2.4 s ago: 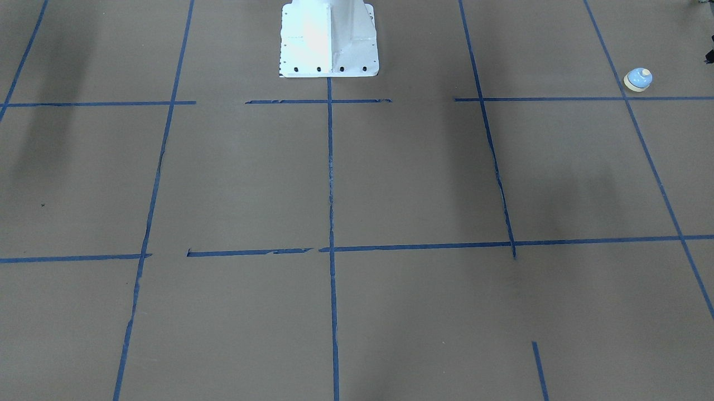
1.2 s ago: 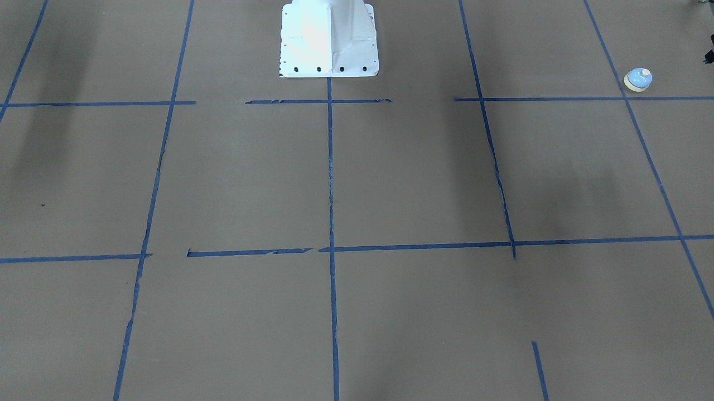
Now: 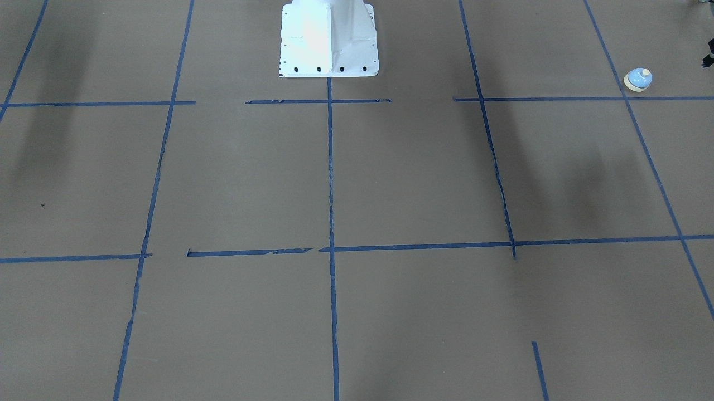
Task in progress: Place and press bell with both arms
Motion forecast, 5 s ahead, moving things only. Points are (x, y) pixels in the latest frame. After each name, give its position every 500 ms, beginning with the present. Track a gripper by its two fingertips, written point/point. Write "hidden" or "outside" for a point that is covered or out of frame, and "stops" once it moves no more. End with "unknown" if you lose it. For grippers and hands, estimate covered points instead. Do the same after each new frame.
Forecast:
robot's left gripper: outside/(707, 63) outside/(704, 77) (709, 79)/(675, 73) (691, 77)/(659, 71) (678, 76)/(647, 69) (673, 75)/(643, 68) (662, 79)/(633, 71) (657, 82)/(628, 73) (658, 83)/(627, 77) (653, 83)/(623, 77) (652, 82)/(623, 77)

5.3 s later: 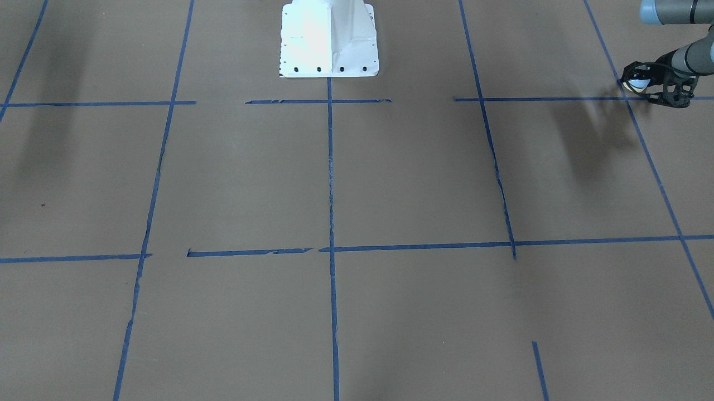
light blue bell: (638, 79) (570, 97) (502, 114) (422, 143) (360, 174) (342, 193) (328, 208) stops
robot's left gripper: (646, 83)/(624, 79) (621, 93)/(599, 87) (537, 118)/(514, 112) (429, 143)/(404, 142) (360, 180)/(333, 185) (343, 204)/(317, 210) (342, 205)/(315, 211) (341, 201)/(314, 208) (342, 201)/(314, 208) (347, 199)/(310, 209) (353, 188)/(314, 197)

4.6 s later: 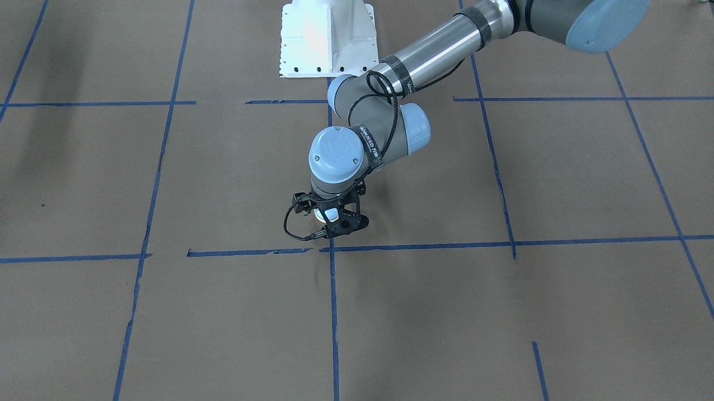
robot's left gripper: (347, 198)/(310, 209) (359, 183)/(321, 193) (427, 155)/(389, 160) (474, 132)/(436, 134) (491, 125)/(454, 126) (529, 100)/(491, 99) (531, 96)/(493, 95) stops
robot's right gripper: outside outside (64, 96)/(27, 106) (226, 111)/(192, 114) (328, 115)/(292, 114) (341, 153)/(330, 152) (325, 179)/(325, 179) (328, 194)/(328, 194) (332, 200)/(332, 200) stops

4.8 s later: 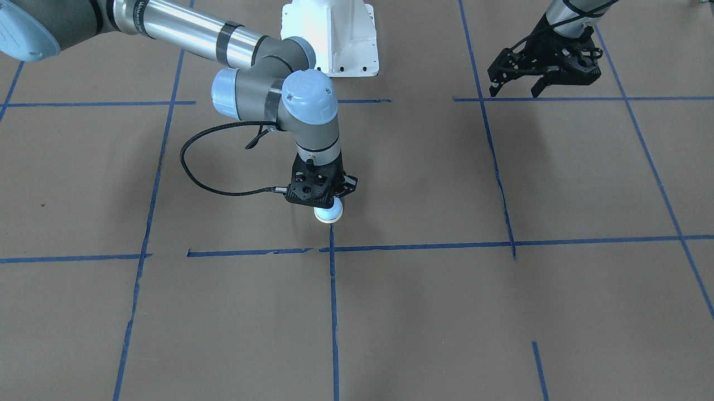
robot's left gripper: (532, 95)/(493, 94) (532, 95)/(493, 95) (533, 95)/(494, 95) (549, 96)/(510, 94) (624, 93)/(581, 88) outside/(680, 72) outside/(713, 64) outside outside outside outside
robot's right gripper: (332, 204)/(332, 204) (335, 200)/(335, 200) (288, 178)/(288, 178) (189, 145)/(186, 145) (80, 119)/(49, 123) outside outside outside outside outside outside

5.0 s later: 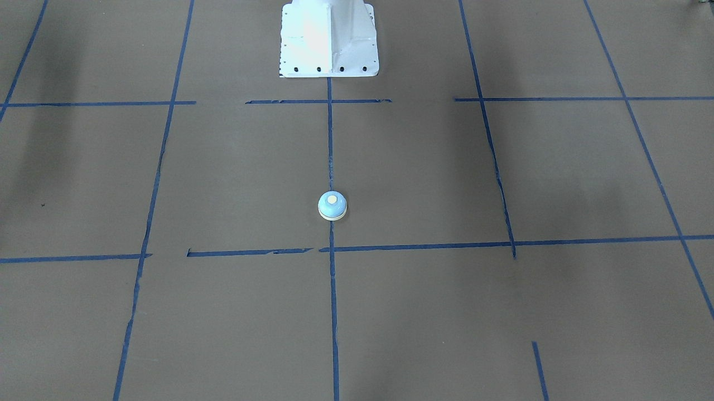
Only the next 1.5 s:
robot's left gripper: outside outside outside/(711, 75) outside/(710, 69)

